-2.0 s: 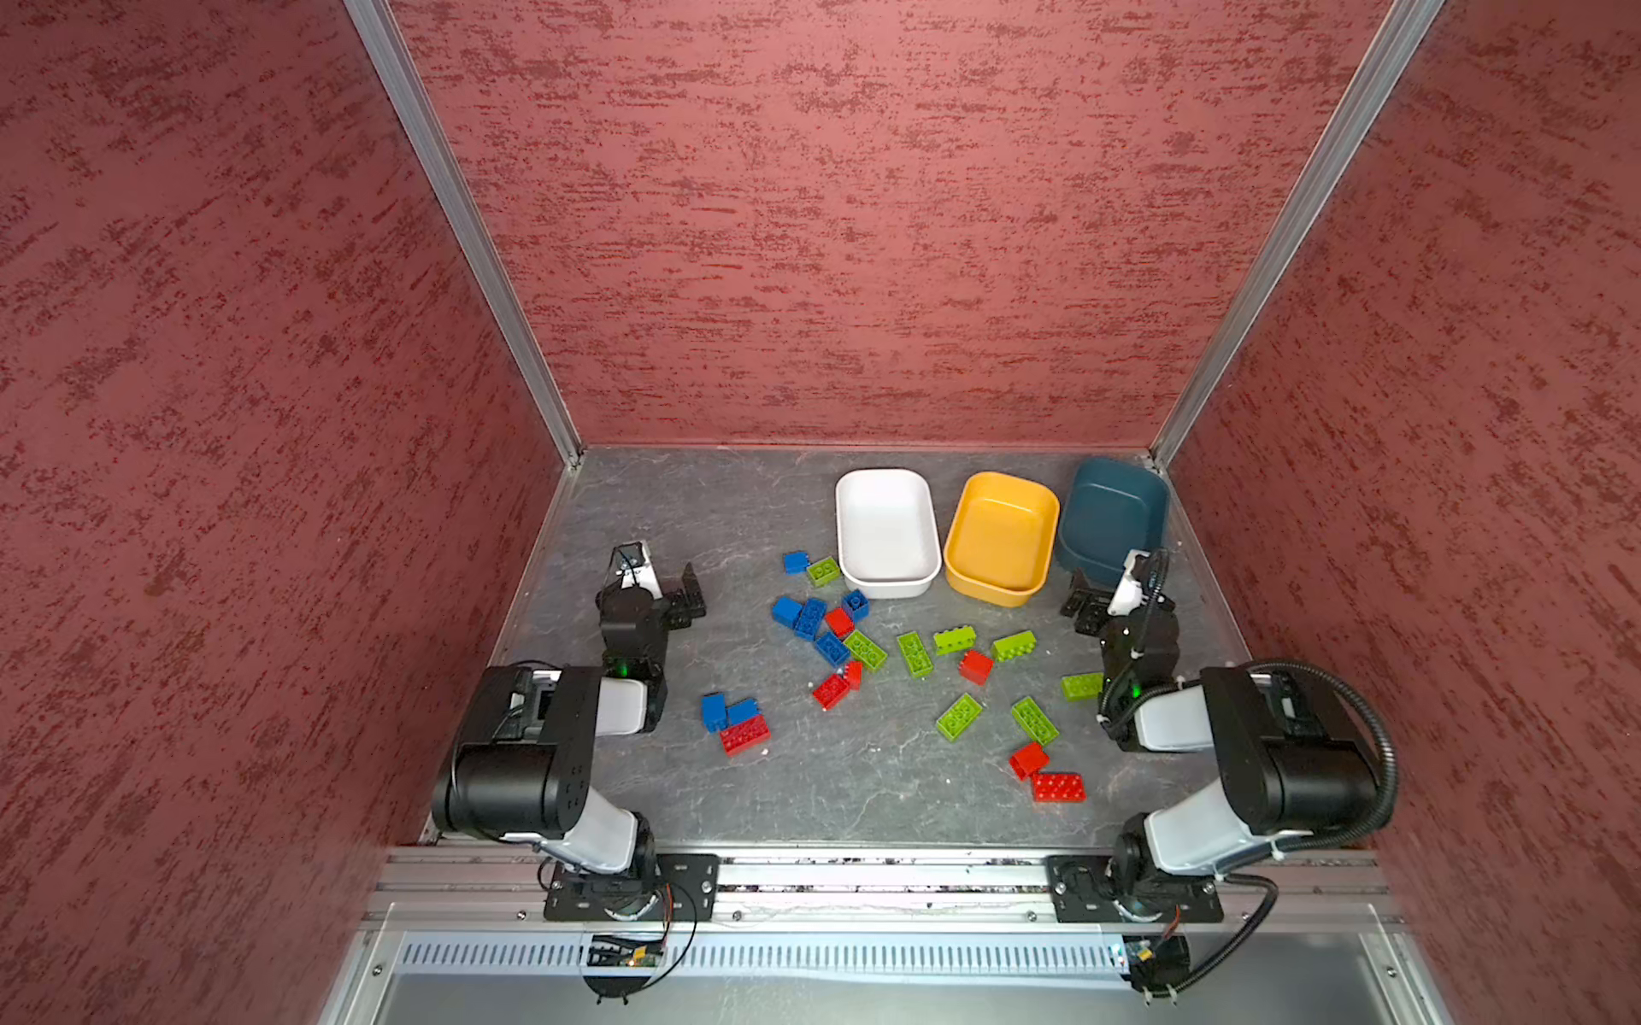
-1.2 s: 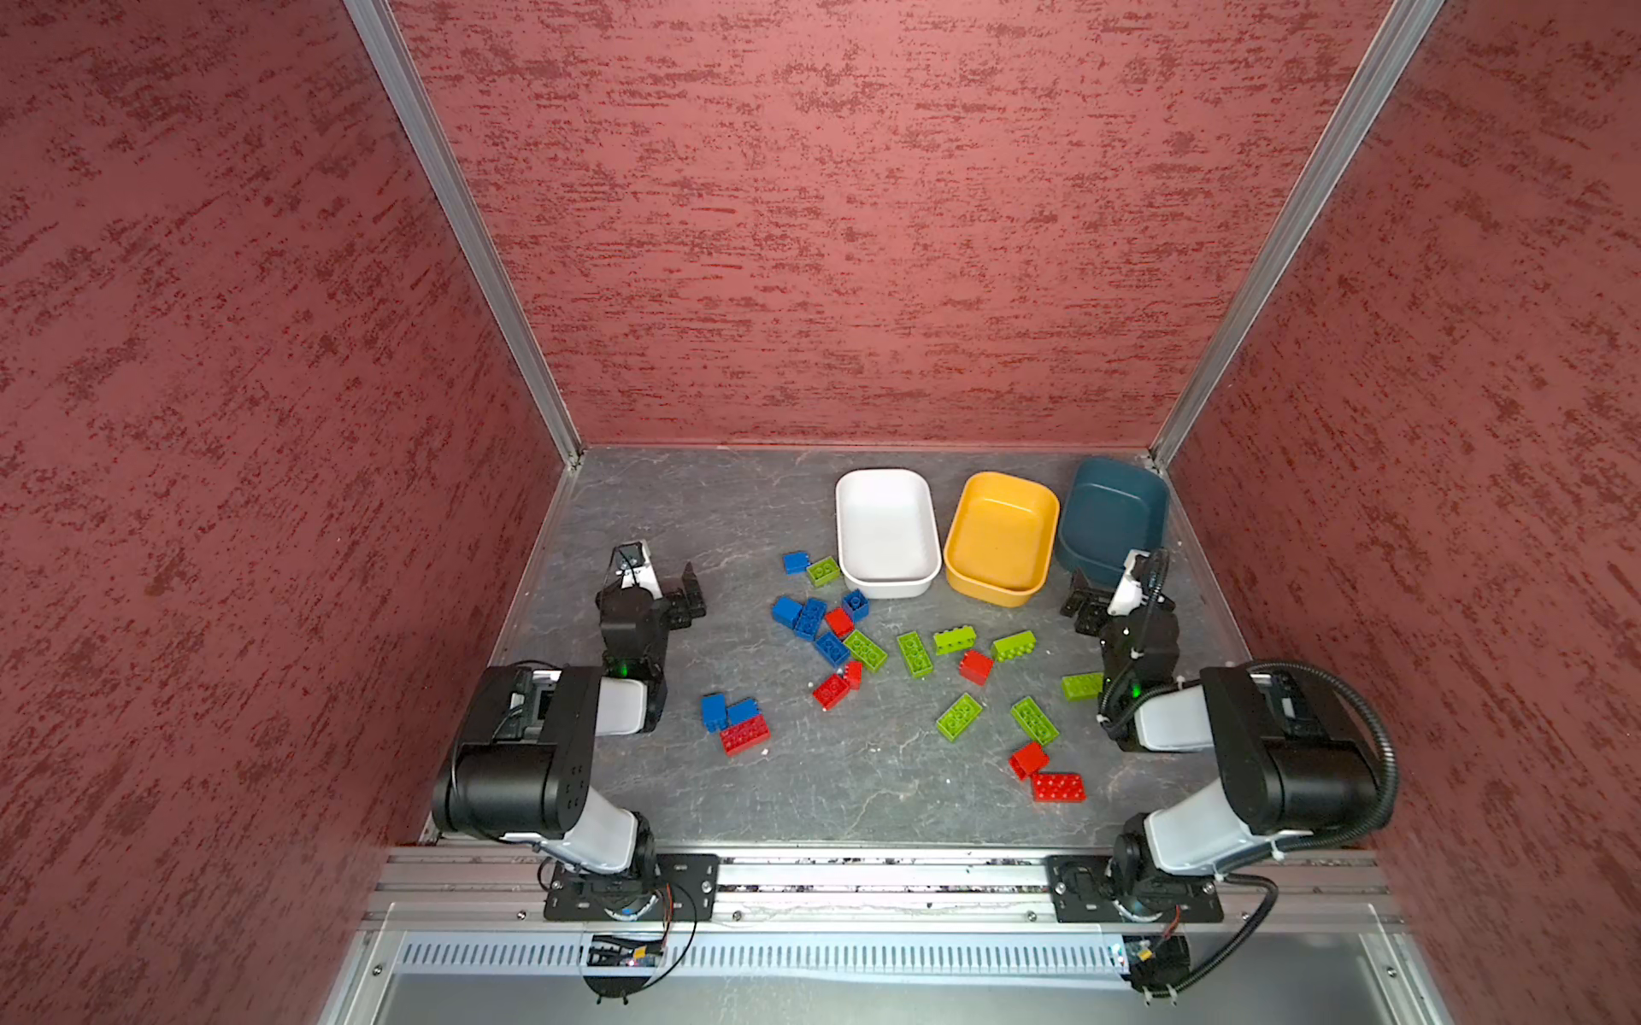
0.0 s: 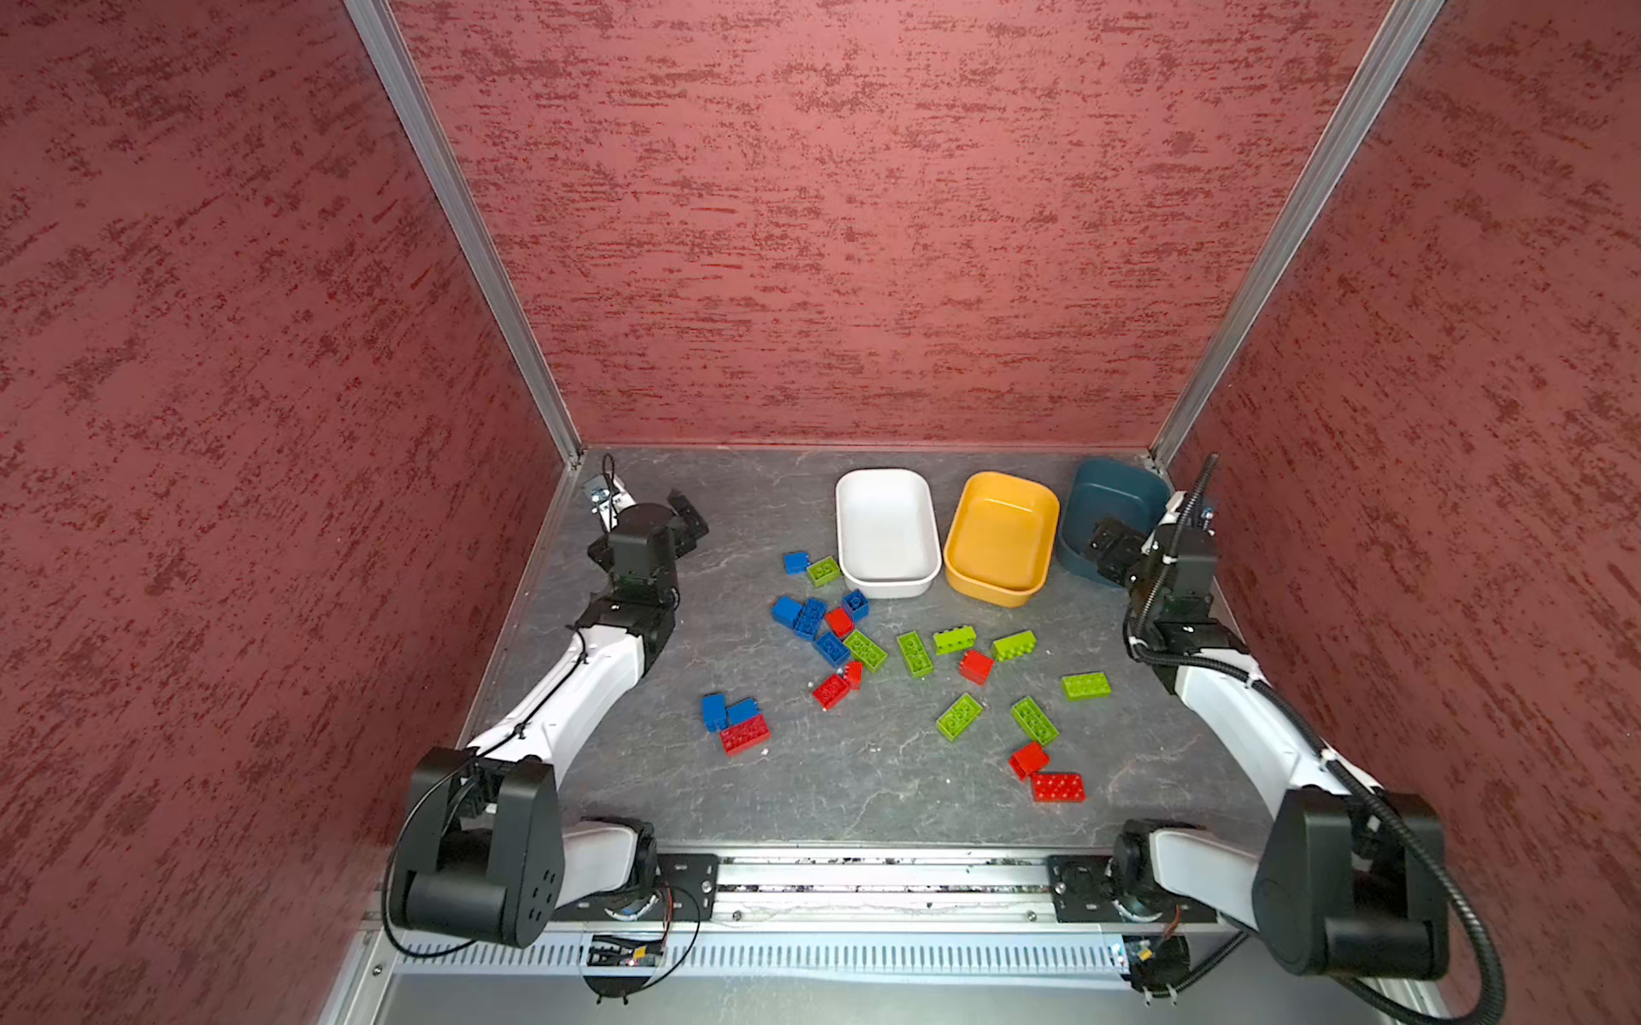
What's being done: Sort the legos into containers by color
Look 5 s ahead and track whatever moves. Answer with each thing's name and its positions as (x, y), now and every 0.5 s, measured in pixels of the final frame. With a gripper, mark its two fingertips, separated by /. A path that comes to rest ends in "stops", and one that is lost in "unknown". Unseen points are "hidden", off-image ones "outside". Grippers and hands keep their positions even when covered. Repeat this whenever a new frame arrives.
long green lego brick: (1085, 684) (1085, 684) (1085, 684) hidden hidden (1108, 530) hidden (1090, 541) stops
robot's left gripper: (619, 528)/(676, 495) (645, 557)/(694, 517) (648, 566)/(695, 525) (647, 573)/(694, 532) (668, 562)/(716, 524) (695, 561)/(741, 523) (697, 575)/(743, 538) (722, 582)/(773, 550) (753, 565)/(804, 536) stops
robot's right gripper: (1100, 519)/(1157, 549) (1081, 638)/(1131, 685) (1066, 678)/(1102, 711) (1078, 692)/(1100, 710) (1090, 650)/(1108, 663) (1091, 538)/(1108, 549) (1107, 511)/(1124, 519) (1091, 515)/(1139, 543) (1044, 629)/(1088, 659) (1003, 689)/(1052, 708) (1009, 710)/(1051, 719)

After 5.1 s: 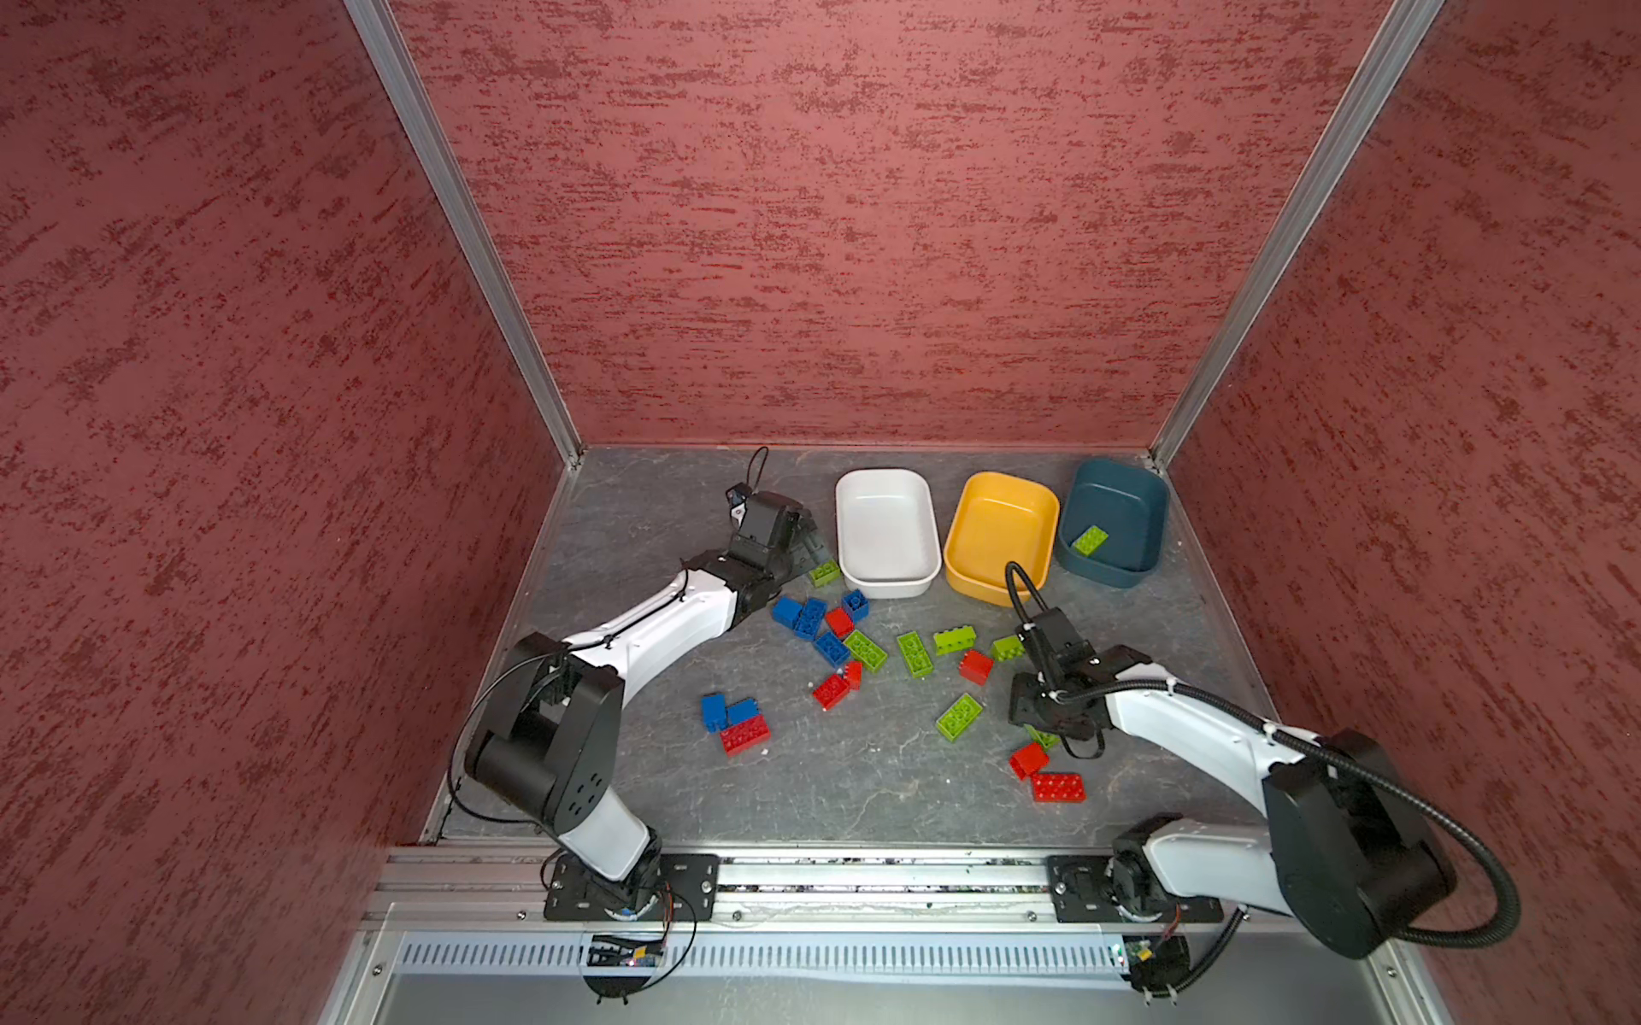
long green lego brick: (1036, 728) (1041, 723) (1081, 665) (1128, 561) (1130, 556) hidden hidden (1131, 553) stops
robot's left gripper: (765, 564)/(817, 536) (769, 567)/(825, 545) (798, 552)/(858, 541) (826, 554)/(888, 558) (814, 564)/(877, 566) (797, 575)/(857, 564) (803, 575)/(863, 563) (805, 577)/(864, 566) (790, 589)/(849, 576) stops
robot's right gripper: (1013, 711)/(1053, 720) (1032, 701)/(1052, 706) (1076, 640)/(1093, 652) (1131, 533)/(1145, 546) (1119, 504)/(1138, 517) (1109, 492)/(1155, 524) (1058, 572)/(1108, 605) (1002, 665)/(1046, 694) (957, 653)/(997, 668) (963, 666)/(989, 673) (978, 635)/(1004, 642)

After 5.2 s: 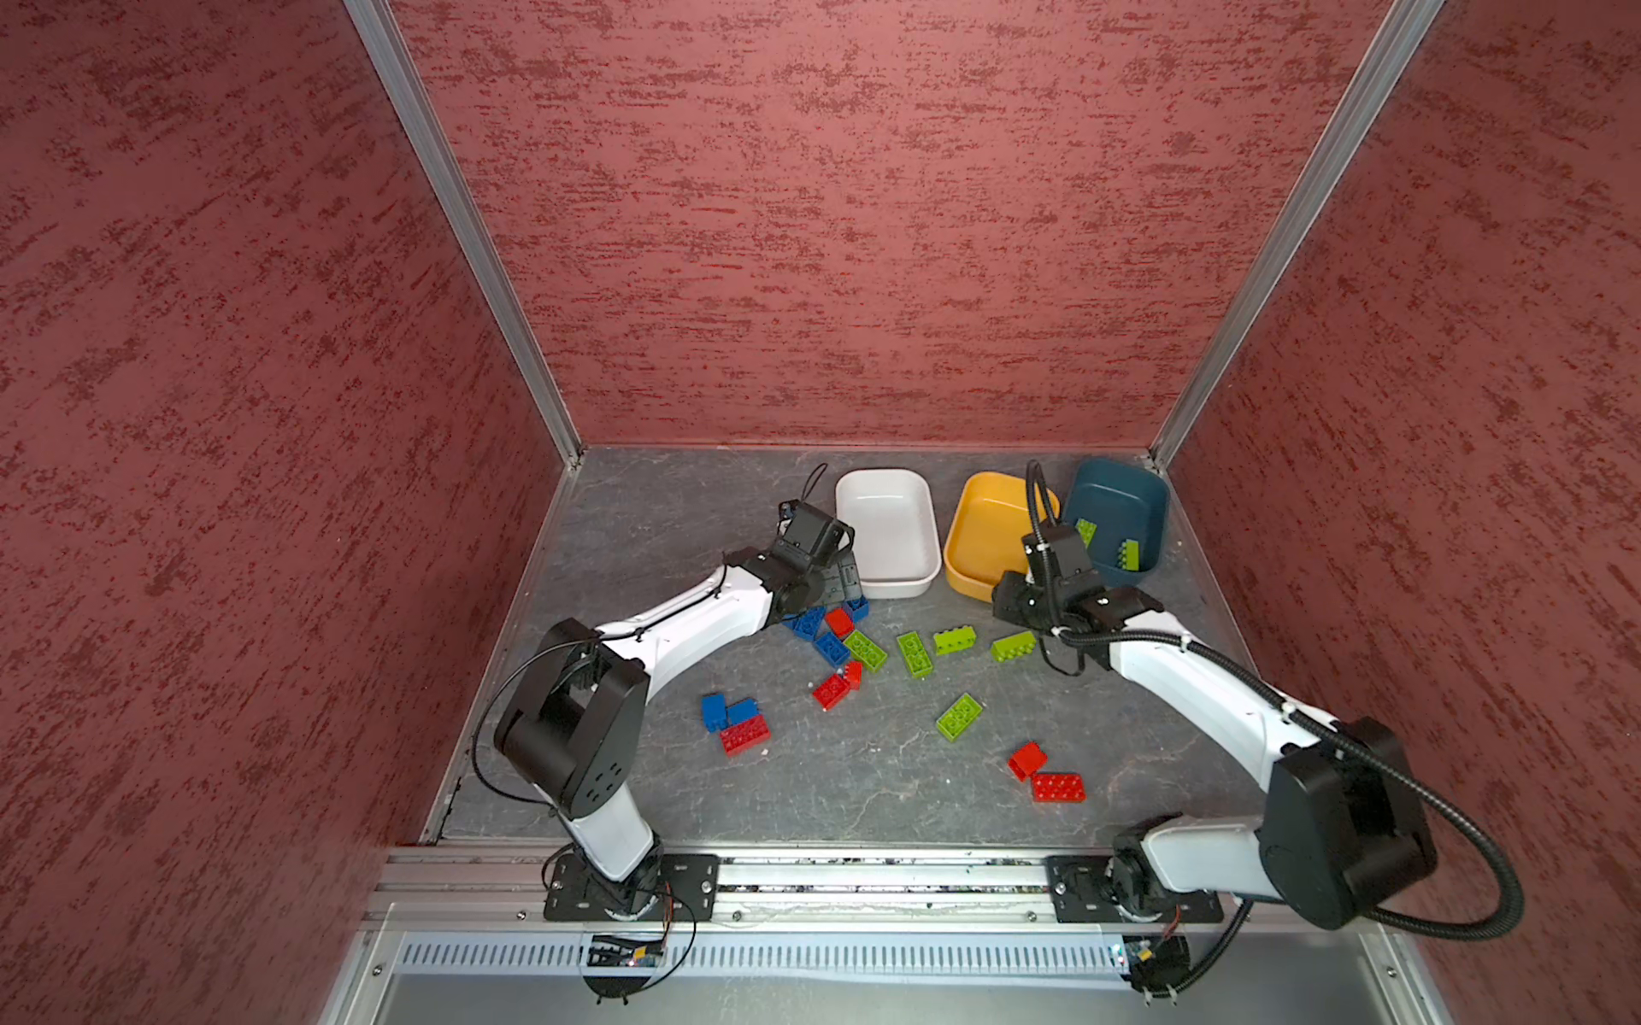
small blue lego brick: (856, 605) (856, 605) hidden hidden hidden hidden hidden hidden (882, 536) (879, 534) hidden
robot's left gripper: (790, 588)/(848, 576) (797, 594)/(857, 587) (810, 603)/(871, 601) (828, 599)/(882, 616) (840, 591)/(880, 610) (858, 598)/(873, 607) (878, 599)/(895, 608) (899, 523)/(918, 527) (876, 504)/(894, 504) (864, 503)/(916, 506) (875, 501)/(932, 506)
robot's right gripper: (995, 595)/(1021, 602) (994, 536)/(1019, 541) (985, 515)/(1028, 522) (1006, 524)/(1064, 540) (1018, 520)/(1074, 542) (1020, 519)/(1077, 542) (1024, 516)/(1079, 542) (995, 527)/(1043, 541) (991, 530)/(1038, 542) (993, 546)/(1042, 560) (1015, 596)/(1065, 622)

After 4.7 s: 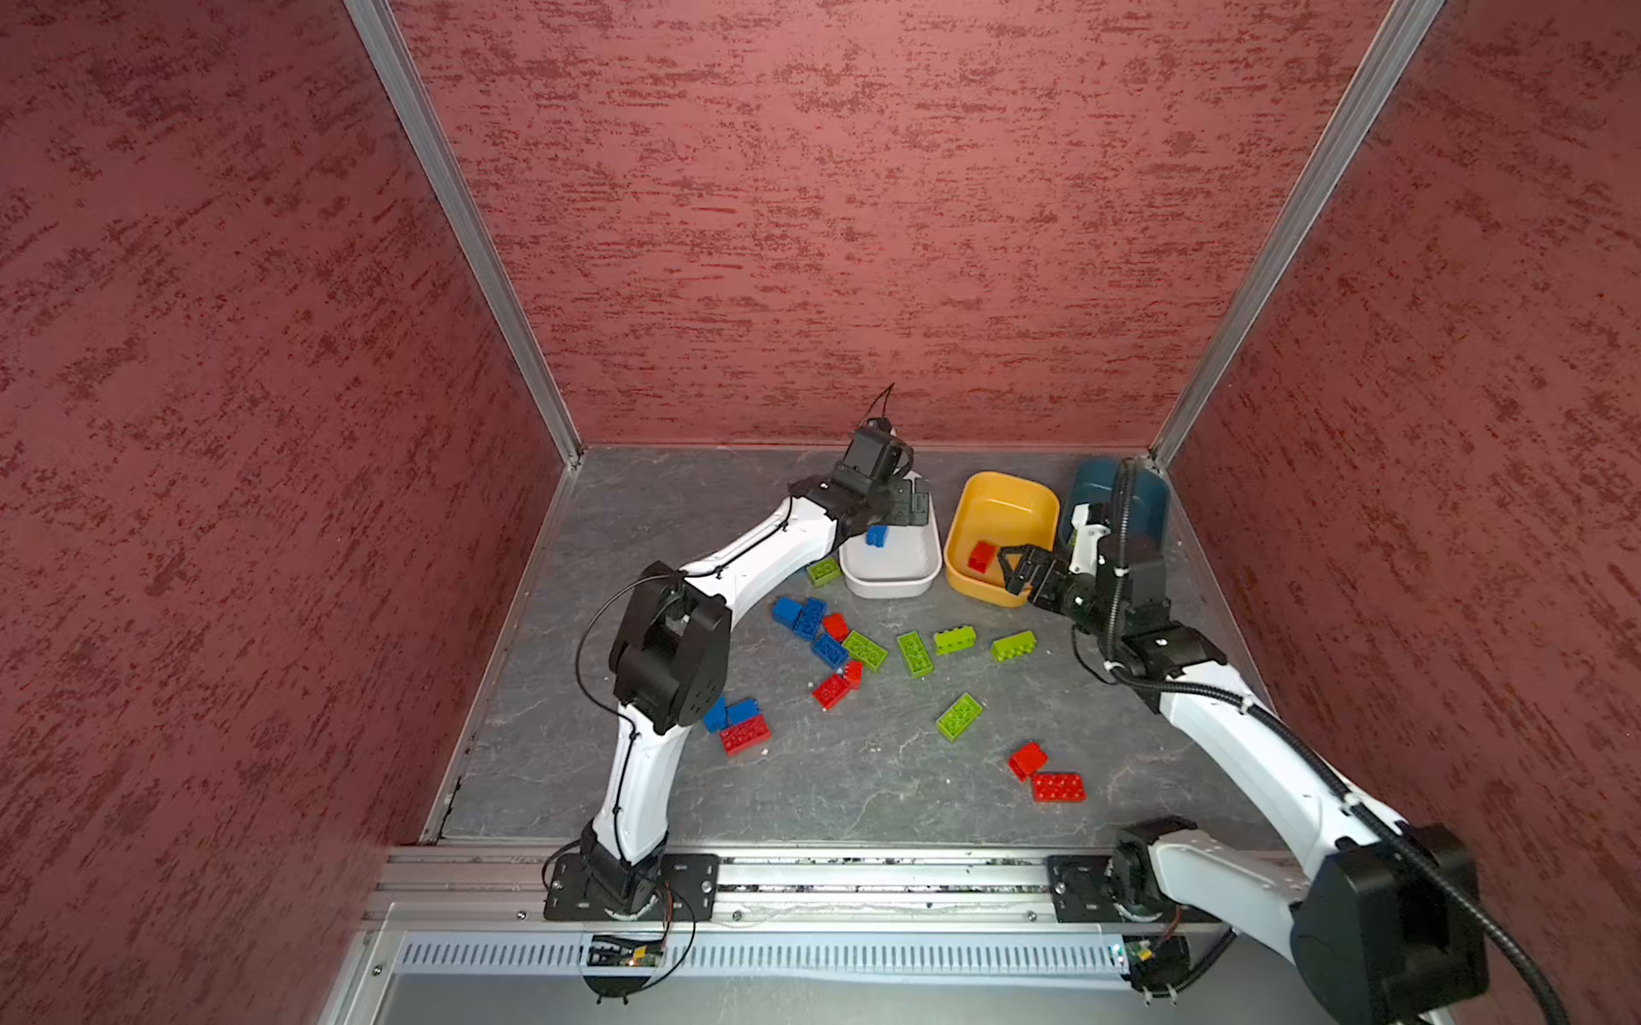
long green lego brick: (1013, 646) (1013, 646) hidden hidden hidden hidden hidden hidden (1118, 538) hidden hidden
robot's left gripper: (867, 495)/(925, 498) (870, 516)/(927, 521) (863, 528)/(920, 533) (862, 534)/(919, 538) (863, 536)/(919, 539) (862, 538)/(919, 543) (874, 549)/(931, 559) (837, 544)/(898, 548) (827, 547)/(888, 549) (817, 559)/(878, 561) (820, 581)/(880, 582)
robot's right gripper: (1001, 552)/(1051, 570) (1024, 607)/(1064, 632) (1004, 641)/(1049, 664) (1005, 647)/(1037, 663) (1008, 659)/(1037, 671) (1014, 654)/(1028, 658) (1082, 596)/(1096, 603) (1106, 540)/(1119, 545) (1110, 520)/(1123, 523) (1102, 520)/(1144, 529) (1064, 528)/(1124, 548)

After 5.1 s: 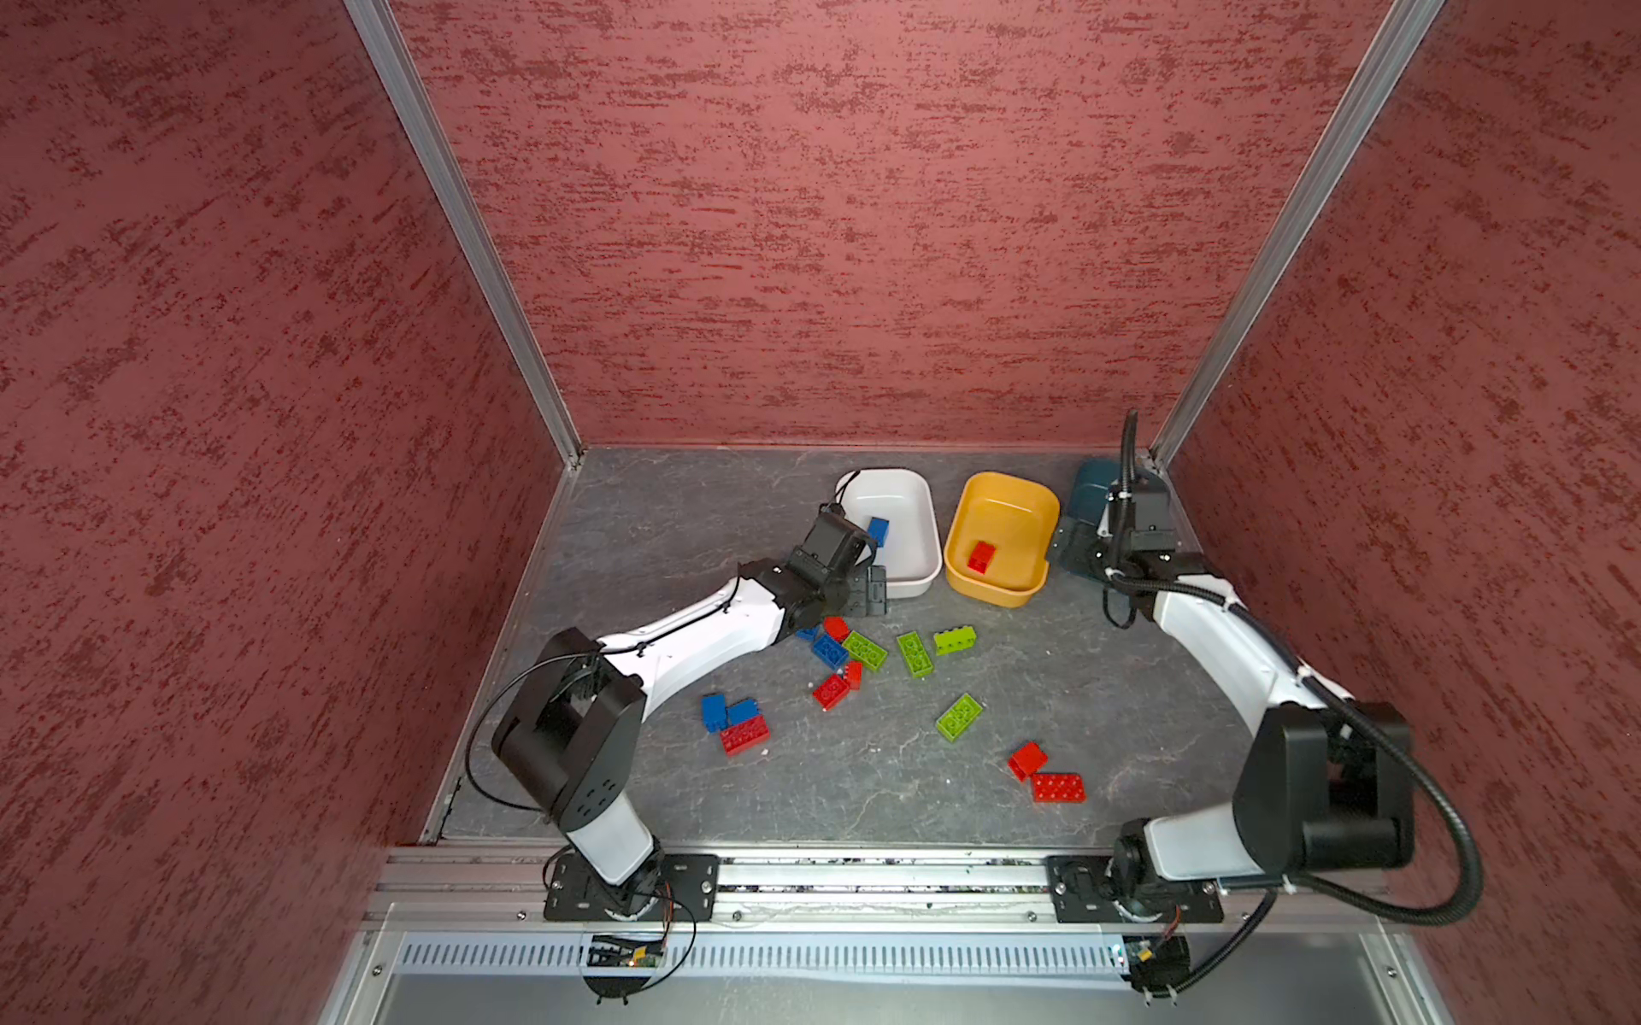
small red lego brick: (1028, 758) (1028, 758) (1027, 759) (1024, 761) (1017, 761) (1014, 740) (1021, 666) hidden (1021, 545) stops
robot's left gripper: (820, 586)/(880, 587) (816, 627)/(877, 626) (843, 634)/(902, 643) (846, 634)/(904, 643) (850, 637)/(907, 648) (857, 634)/(914, 646) (896, 618)/(949, 640) (856, 605)/(914, 616) (801, 647)/(855, 647) (780, 648)/(824, 641) (776, 625)/(815, 619)
robot's right gripper: (1053, 537)/(1112, 557) (999, 662)/(1059, 689) (983, 719)/(1041, 747) (994, 733)/(1047, 760) (996, 744)/(1032, 762) (999, 740)/(1021, 747) (1009, 631)/(1028, 637) (1013, 545)/(1032, 550) (1011, 511)/(1055, 518) (1024, 523)/(1087, 537) (1028, 525)/(1089, 541)

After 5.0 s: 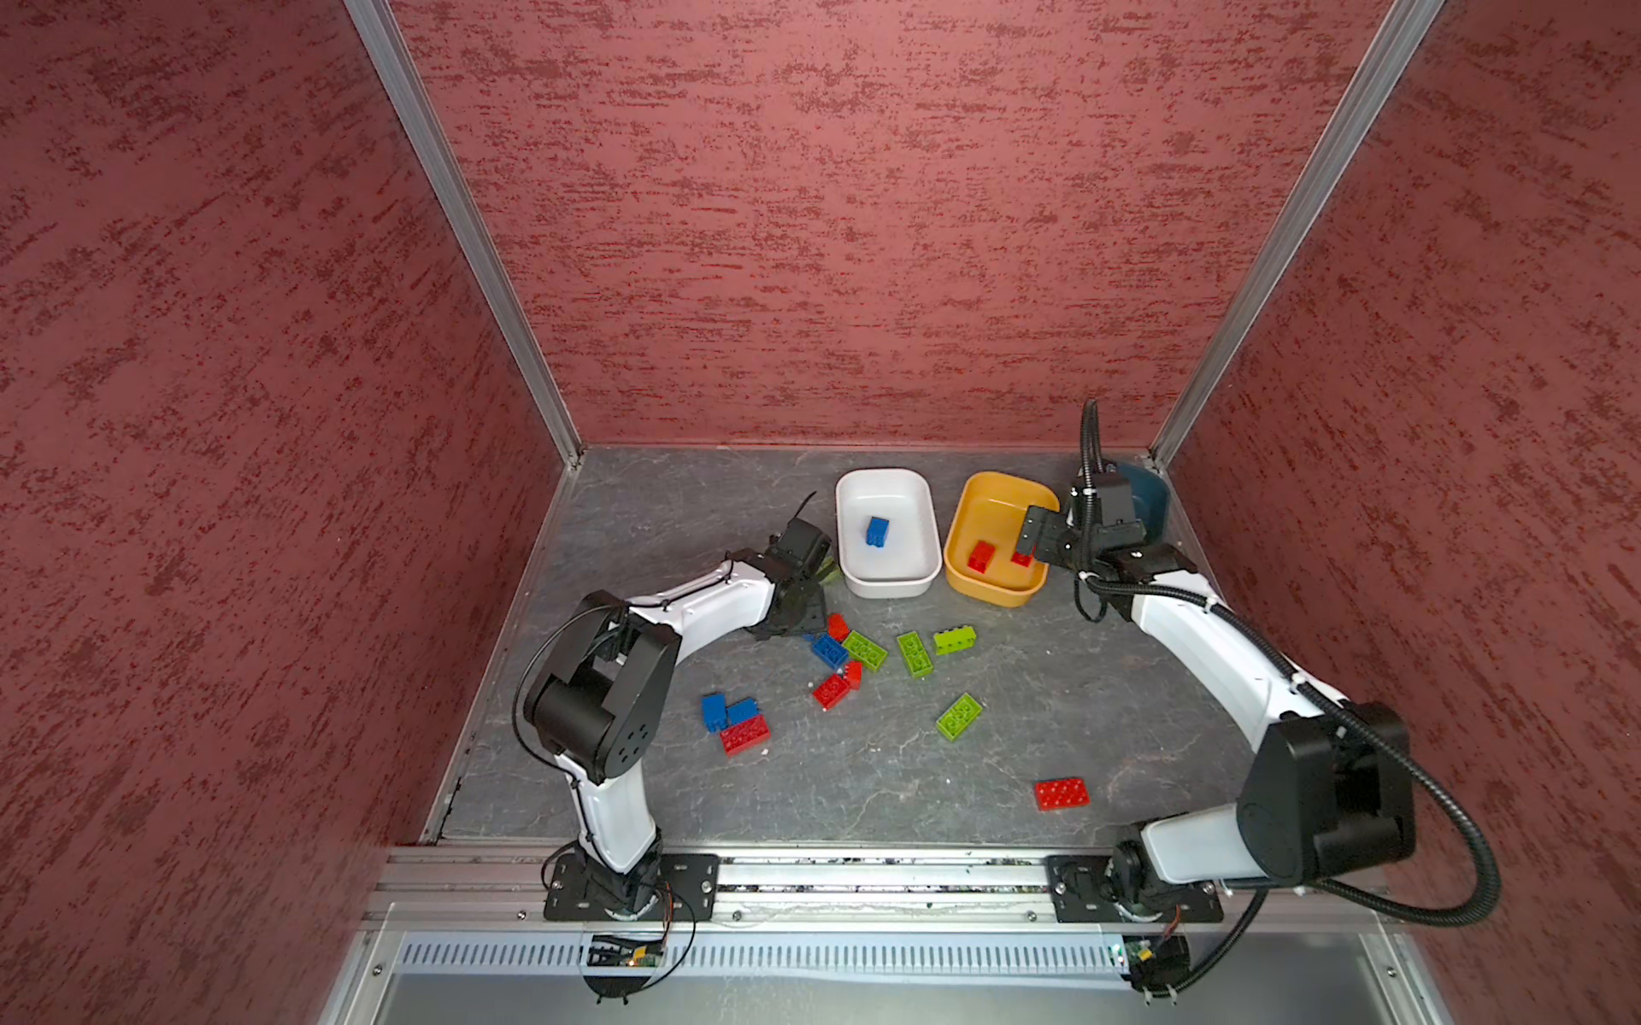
small blue lego brick: hidden (790, 615) (791, 615) (803, 609) (857, 577) (894, 553) (905, 541) stops
long red lego brick: (1059, 792) (1059, 792) (1059, 792) (1059, 792) (1059, 792) (1059, 792) (1059, 792) (1059, 792) (1059, 792) (1065, 732) (1050, 603)
robot's left gripper: (776, 625)/(815, 619) (764, 609)/(803, 596) (768, 611)/(799, 598) (777, 600)/(795, 592) (861, 517)/(881, 513) (876, 518)/(921, 513) (878, 517)/(932, 511) (867, 534)/(914, 525) (863, 534)/(910, 524) (861, 538)/(908, 528) (852, 544)/(900, 534)
robot's right gripper: (1028, 525)/(1089, 541) (1026, 527)/(1086, 545) (1026, 538)/(1087, 557) (1033, 546)/(1095, 565) (1040, 583)/(1100, 606) (1049, 671)/(1103, 714) (1050, 725)/(1090, 792) (1047, 767)/(1066, 836) (1045, 789)/(1054, 821) (1049, 739)/(1054, 763) (1038, 574)/(1044, 593)

